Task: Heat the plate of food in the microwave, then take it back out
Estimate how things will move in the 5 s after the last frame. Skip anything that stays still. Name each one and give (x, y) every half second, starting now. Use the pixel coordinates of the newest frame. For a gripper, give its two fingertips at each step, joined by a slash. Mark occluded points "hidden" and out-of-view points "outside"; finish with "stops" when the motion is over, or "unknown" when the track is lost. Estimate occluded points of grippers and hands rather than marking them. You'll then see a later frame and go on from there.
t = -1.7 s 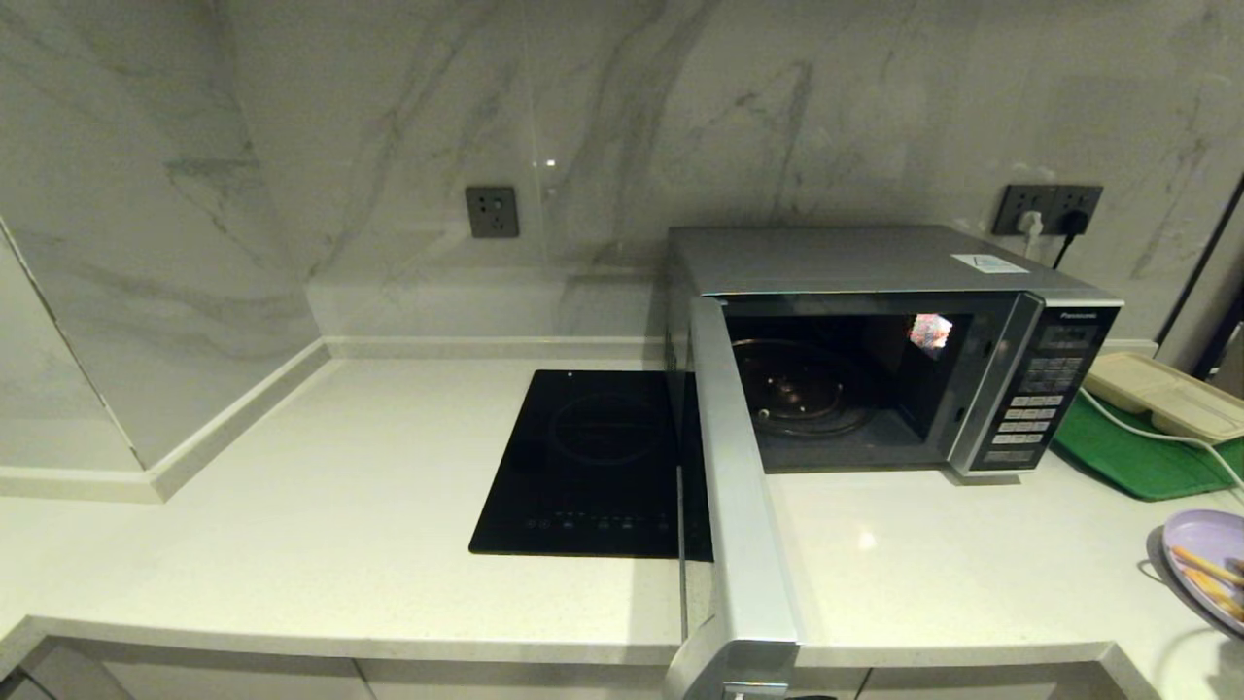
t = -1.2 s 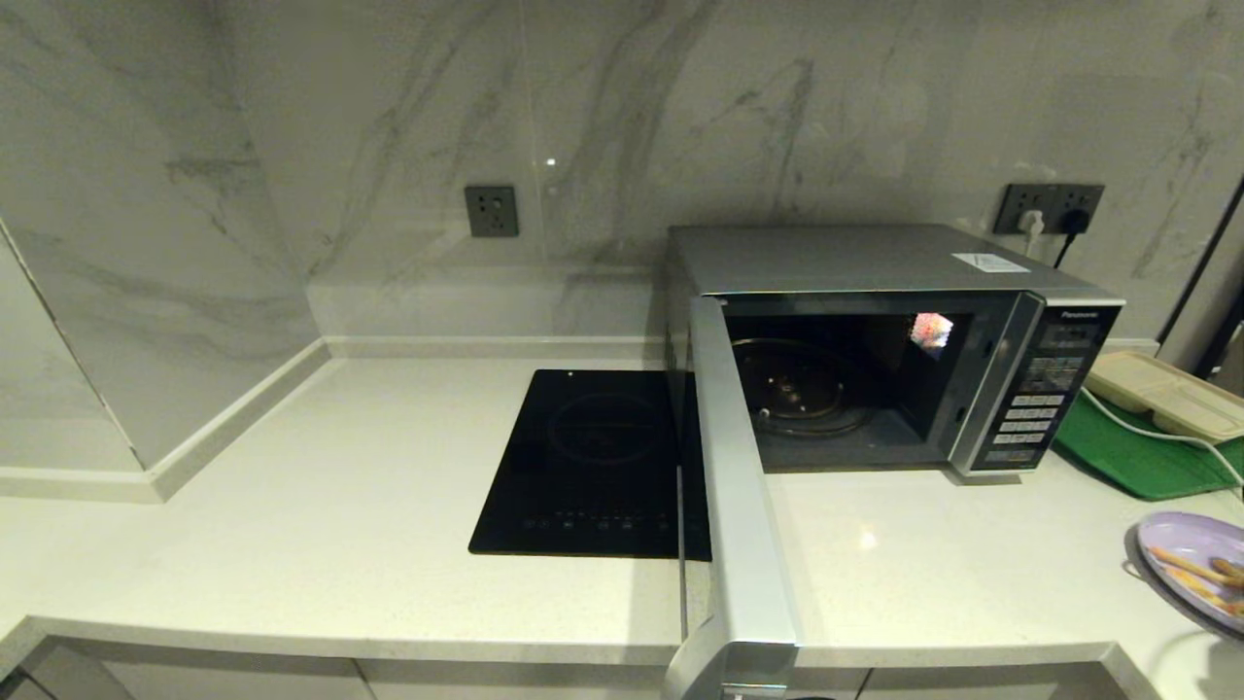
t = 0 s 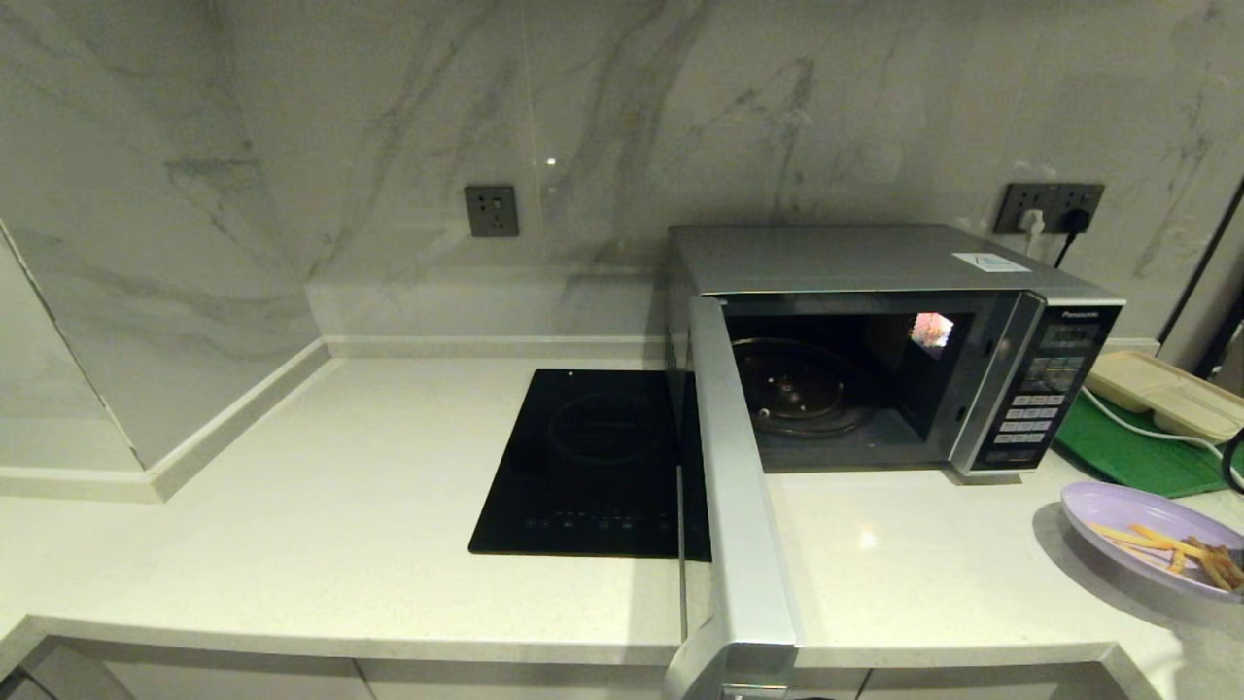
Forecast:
purple plate of fries: (1159, 541) (1117, 515) (1087, 503) (1041, 494) (992, 486) (944, 477) (898, 456) (867, 431) (834, 420) (818, 405) (811, 397)
robot's right gripper: (1205, 600)/(1207, 602) (1160, 576)/(1162, 578) (1132, 565)/(1134, 568) (1100, 556)/(1102, 559) (1041, 543)/(1043, 545) (994, 534)/(996, 536) (944, 508)/(946, 511) (907, 476)/(909, 478) (875, 459)/(876, 460) (858, 439)/(859, 440) (845, 441)/(847, 443)

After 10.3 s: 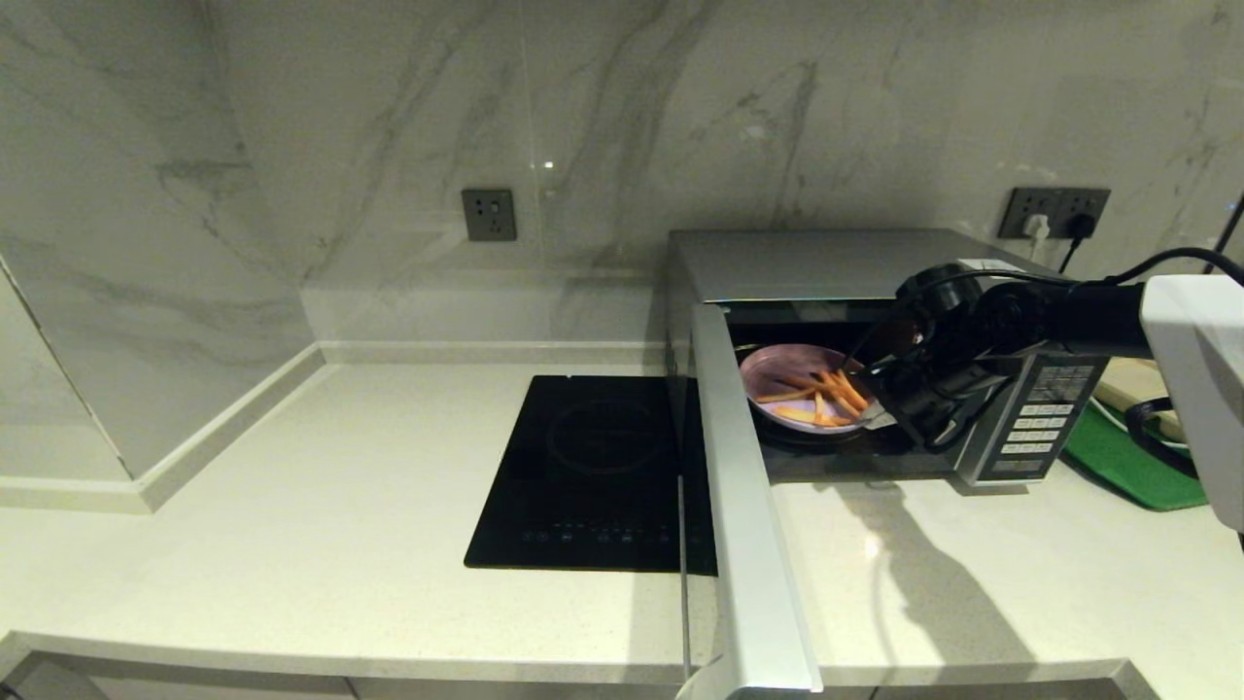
robot's right gripper: (844, 434)/(845, 435) (845, 434)/(846, 435) (845, 434)/(846, 435) (845, 438)/(846, 439) (844, 435)/(845, 436) (840, 416)/(841, 417) (841, 416)/(842, 418) (842, 419)/(842, 421) (841, 420)/(842, 422) (841, 421)/(842, 422) (830, 410)/(851, 436)

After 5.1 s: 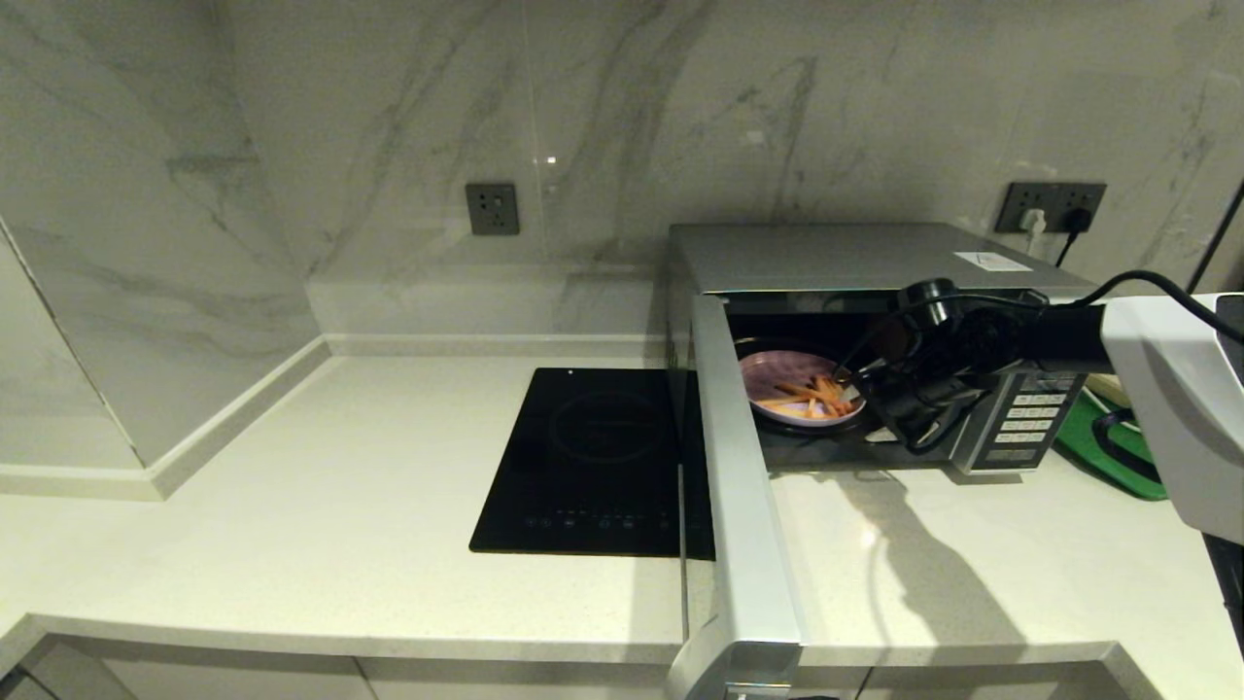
robot's right gripper: (828, 407)/(854, 439) (836, 398)/(875, 444) (871, 436)/(926, 497) (945, 456)/(1020, 530) (1055, 445)/(1117, 501) (1171, 538)/(1173, 540) (1215, 554)/(1217, 556) (1200, 567)/(1203, 569) (1176, 553)/(1178, 554) (1063, 506)/(1065, 507) (1025, 532)/(1027, 533)

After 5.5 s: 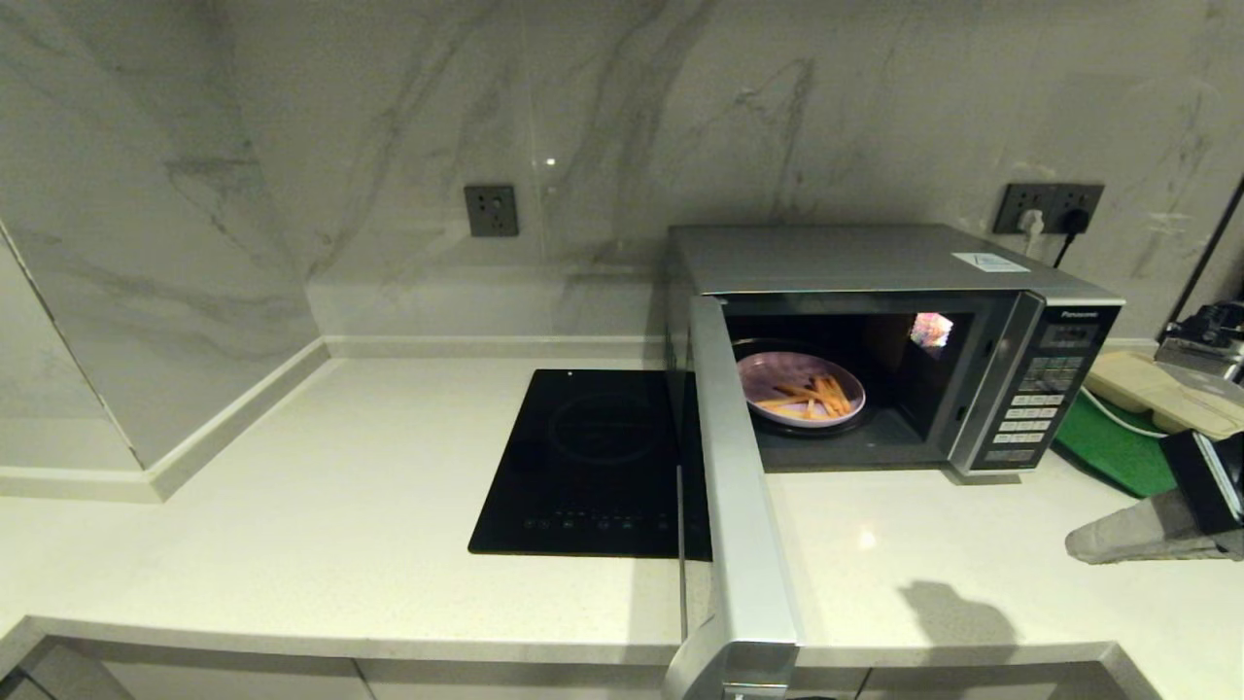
silver and black microwave door: (721, 509) (721, 509) (721, 509) (721, 509) (721, 509) (729, 510) (771, 513) (813, 515) (856, 508) (893, 472) (890, 429)
robot's right gripper: (1041, 548)/(1043, 549) (991, 444)/(992, 445) (842, 431)/(843, 430) (777, 466)/(778, 464) (670, 438)/(672, 435) (623, 480)/(625, 478) (653, 503)/(655, 501) (707, 509)/(709, 507) (814, 455)/(816, 454) (904, 439)/(907, 438) (956, 398)/(959, 398)

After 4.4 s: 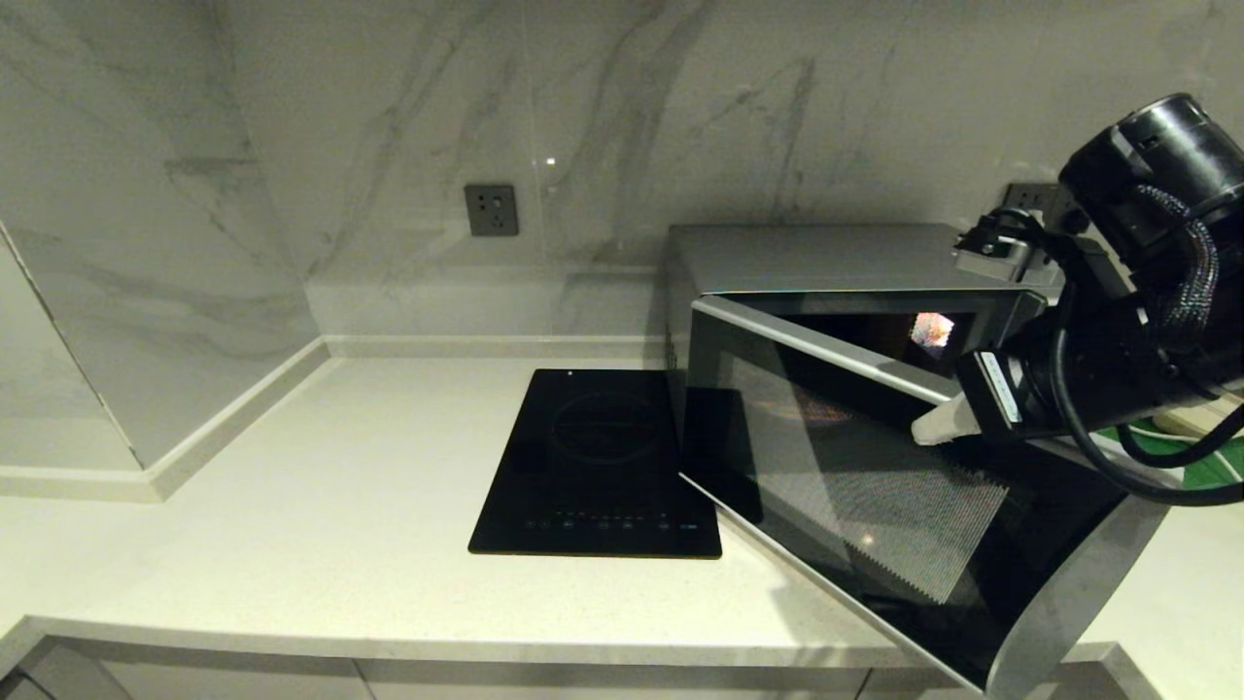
silver and black microwave door: (892, 480) (893, 437) (877, 399) (874, 397) (869, 393) (864, 390) stops
robot's right gripper: (893, 441)/(896, 441) (943, 405)/(945, 405) (1001, 373)/(1004, 374) (1002, 346)/(1004, 347) (985, 330)/(987, 331) (969, 323)/(970, 324) (953, 321)/(954, 322) (954, 351)/(956, 352) (909, 411)/(911, 411) (1038, 465)/(1040, 467) (1095, 499)/(1096, 501)

